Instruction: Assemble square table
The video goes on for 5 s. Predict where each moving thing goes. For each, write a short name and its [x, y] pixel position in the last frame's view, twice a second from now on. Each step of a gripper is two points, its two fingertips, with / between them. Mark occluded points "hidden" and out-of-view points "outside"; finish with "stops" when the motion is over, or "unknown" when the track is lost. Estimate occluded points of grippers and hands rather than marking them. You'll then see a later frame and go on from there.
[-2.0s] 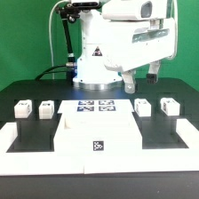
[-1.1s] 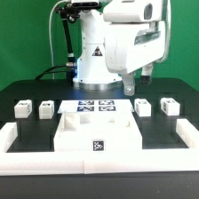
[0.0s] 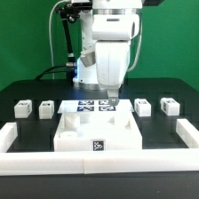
white square tabletop: [98, 132] [98, 132] [98, 132] [98, 132] [98, 132] [98, 132] [94, 132] [97, 132] [112, 133] [128, 135] [142, 136]
gripper: [114, 103]/[118, 93] [113, 104]/[116, 93] [110, 107]/[111, 97] [108, 116]/[108, 104] [101, 125]/[103, 112] [101, 122]/[102, 114] [102, 119]/[102, 117] [103, 119]/[103, 118] [109, 120]/[109, 119] [123, 122]/[123, 121] [141, 124]/[141, 123]

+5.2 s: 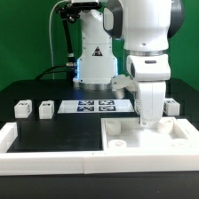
gripper: [143, 125]/[143, 124] [144, 128]/[141, 121] [144, 131]/[140, 119] [144, 114]/[146, 104] [147, 109]/[152, 100] [142, 102]/[161, 96] [150, 100]/[176, 97] [158, 100]/[184, 97] [157, 100]/[182, 98] [159, 100]/[183, 96] [158, 99]/[182, 96]

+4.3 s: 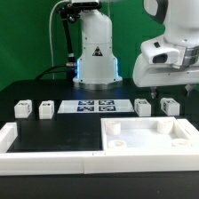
white table leg with tags: [170, 106] [170, 106] [170, 106] [170, 106] [171, 106] [170, 103] [168, 95] [169, 85] [169, 78] [168, 80] [171, 84]
gripper: [158, 98]/[183, 96] [158, 98]/[182, 95] [156, 101]/[179, 98] [159, 105]/[182, 102] [164, 107]/[178, 105] [166, 107]/[176, 105] [161, 90]/[172, 88] [161, 85]/[172, 83] [161, 74]/[173, 72] [161, 75]/[174, 73] [165, 83]/[178, 81]

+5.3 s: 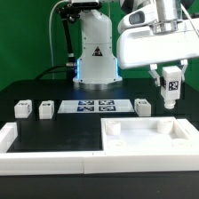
white table leg with tags: [171, 86] [175, 86] [179, 87] [180, 91] [184, 108] [184, 115] [183, 119] [181, 125] stops
gripper: [164, 85]/[177, 83] [170, 81]/[184, 79] [172, 87]/[186, 85] [172, 88]/[186, 85] [177, 107]/[192, 105] [177, 110]/[191, 108] [175, 114]/[189, 112] [171, 123]/[185, 121] [171, 123]/[186, 121] [162, 125]/[195, 120] [162, 114]/[195, 110]

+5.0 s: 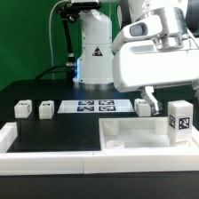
gripper: [162, 114]/[195, 110] [164, 110]/[197, 104] [166, 112]/[197, 103] [166, 116]/[197, 106] [167, 117]/outside [175, 115]/[190, 111] [176, 115]/[192, 112] [173, 114]/[190, 114] [172, 113]/[187, 115] [168, 113]/[196, 115] [163, 115]/outside

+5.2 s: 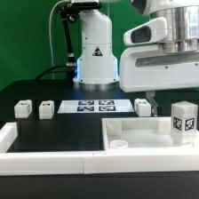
gripper: [163, 115]/outside [167, 117]/outside [176, 116]/[191, 113] [176, 116]/[192, 113] [174, 115]/[192, 115] [175, 114]/[190, 116] [175, 114]/[190, 116] [167, 114]/outside [163, 116]/outside [166, 117]/outside [176, 116]/[193, 114]

